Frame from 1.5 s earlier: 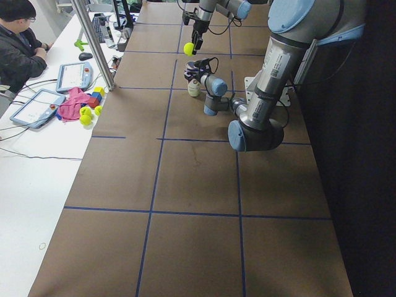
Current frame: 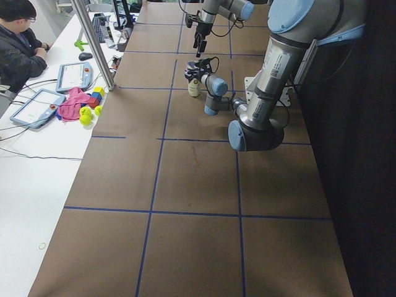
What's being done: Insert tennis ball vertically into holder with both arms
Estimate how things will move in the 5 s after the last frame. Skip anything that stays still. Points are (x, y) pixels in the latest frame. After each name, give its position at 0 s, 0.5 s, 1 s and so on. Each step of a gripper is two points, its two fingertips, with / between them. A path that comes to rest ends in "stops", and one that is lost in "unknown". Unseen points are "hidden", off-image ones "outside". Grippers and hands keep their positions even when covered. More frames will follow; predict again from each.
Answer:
robot's left gripper: (186, 71)/(198, 66) (186, 67)/(199, 62) (186, 58)/(199, 53) (179, 50)/(193, 45) (176, 38)/(189, 34) (167, 54)/(180, 50) (155, 75)/(168, 71) (140, 105)/(156, 100) (139, 165)/(153, 152) (161, 206)/(171, 188) (180, 221)/(187, 199)
robot's right gripper: (199, 58)/(196, 50) (192, 47)/(189, 40) (185, 37)/(183, 30) (177, 26)/(174, 20) (170, 9)/(165, 2) outside outside (198, 2)/outside (204, 5)/(202, 0) stops

